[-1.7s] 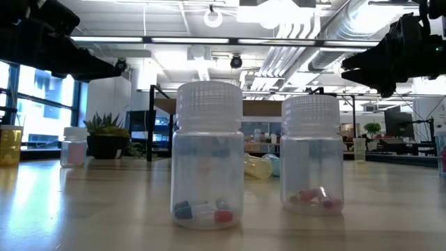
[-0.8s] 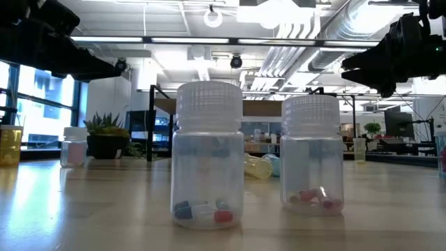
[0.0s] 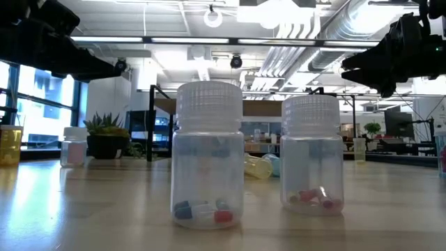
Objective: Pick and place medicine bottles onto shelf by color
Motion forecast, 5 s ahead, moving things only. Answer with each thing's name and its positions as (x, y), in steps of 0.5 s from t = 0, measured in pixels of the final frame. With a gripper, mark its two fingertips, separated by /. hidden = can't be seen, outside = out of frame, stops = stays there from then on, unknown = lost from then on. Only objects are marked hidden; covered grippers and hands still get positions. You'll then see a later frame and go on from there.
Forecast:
robot's left gripper: (121, 73)/(114, 70) (125, 51)/(119, 43) (126, 38)/(122, 30) (125, 28)/(125, 20) (126, 37)/(128, 28) (127, 39)/(129, 30) stops
robot's right gripper: (342, 65)/(341, 76) (341, 68)/(342, 77) (343, 58)/(341, 69) (354, 16)/(357, 27) (351, 10)/(360, 17) (356, 28)/(368, 31) (358, 63)/(372, 64) (370, 86)/(385, 87) (356, 112)/(371, 115) (353, 122)/(368, 125) (351, 134)/(367, 136)

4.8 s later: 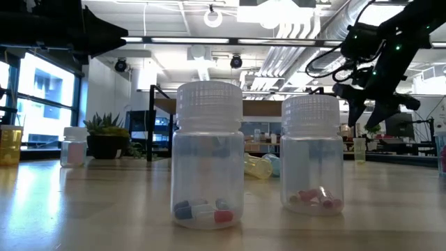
small clear bottle with yellow label: (360, 150) (360, 150) (360, 150) (360, 150) (360, 150) (360, 150) (359, 145) (351, 119) (338, 85) (319, 63) (298, 68)
robot's right gripper: (350, 128)/(365, 130) (350, 138)/(366, 140) (351, 141)/(366, 142) (353, 141)/(362, 142) (354, 141)/(362, 142) (354, 141)/(362, 142) (353, 138)/(361, 138) (351, 117)/(359, 118) (338, 74)/(345, 76) (314, 55)/(320, 56) (293, 58)/(299, 59)

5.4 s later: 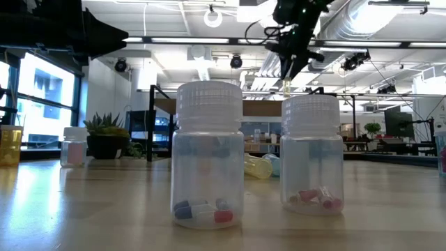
small clear bottle with yellow label: (287, 87) (279, 97) (283, 98) stops
robot's left gripper: (127, 44)/(129, 36) (127, 44)/(129, 37) (127, 44)/(129, 37) (127, 44)/(129, 37) (127, 44)/(129, 37) (127, 47)/(130, 40) (127, 48)/(130, 41) (125, 40)/(127, 32) (126, 38)/(127, 28) (106, 70)/(102, 63) (92, 83)/(81, 78)
robot's right gripper: (282, 80)/(288, 81) (275, 90)/(281, 91) (279, 92)/(284, 92) (279, 92)/(284, 92) (277, 91)/(286, 92) (274, 81)/(282, 82) (276, 63)/(283, 64) (286, 55)/(291, 55) (296, 36)/(300, 38) (296, 29)/(299, 30) (317, 52)/(319, 51)

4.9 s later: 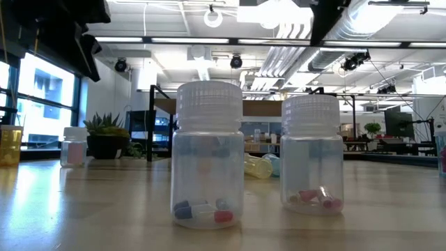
small clear bottle with pink label: (74, 147) (74, 147) (74, 147) (74, 147) (89, 135) (123, 105) (158, 76) (179, 61) (181, 74) (183, 89) hidden
robot's left gripper: (97, 81)/(88, 76) (82, 98)/(69, 95) (80, 119)/(74, 119) (76, 132)/(72, 134) (81, 137)/(76, 140) (82, 132)/(76, 132) (159, 73)/(157, 69) (177, 54)/(181, 52) (177, 72)/(182, 70) (178, 89)/(183, 87) (181, 93)/(186, 91)
robot's right gripper: (312, 48)/(315, 48) (319, 59)/(323, 61) (318, 61)/(321, 62) (318, 61)/(321, 62) (318, 61)/(321, 63) (318, 61)/(321, 63) (313, 58)/(318, 60) (313, 58)/(317, 60) (312, 58)/(317, 60) (312, 59)/(317, 61) (311, 64)/(316, 65)

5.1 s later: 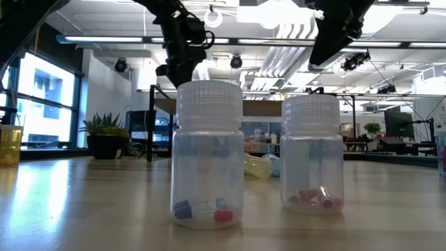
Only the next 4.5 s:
robot's left gripper: (181, 93)/(186, 91) (181, 93)/(188, 91) (184, 87)/(191, 84) (177, 71)/(184, 67) (185, 51)/(190, 45) (174, 53)/(176, 46) (148, 65)/(143, 55) (119, 75)/(113, 65) (109, 78)/(101, 66) (109, 78)/(101, 66)
robot's right gripper: (311, 64)/(316, 65) (311, 64)/(316, 65) (311, 64)/(316, 65) (311, 64)/(316, 65) (311, 64)/(316, 65) (300, 57)/(306, 60) (289, 39)/(289, 48) (260, 49)/(256, 57) (227, 89)/(223, 94) (202, 112)/(202, 113)

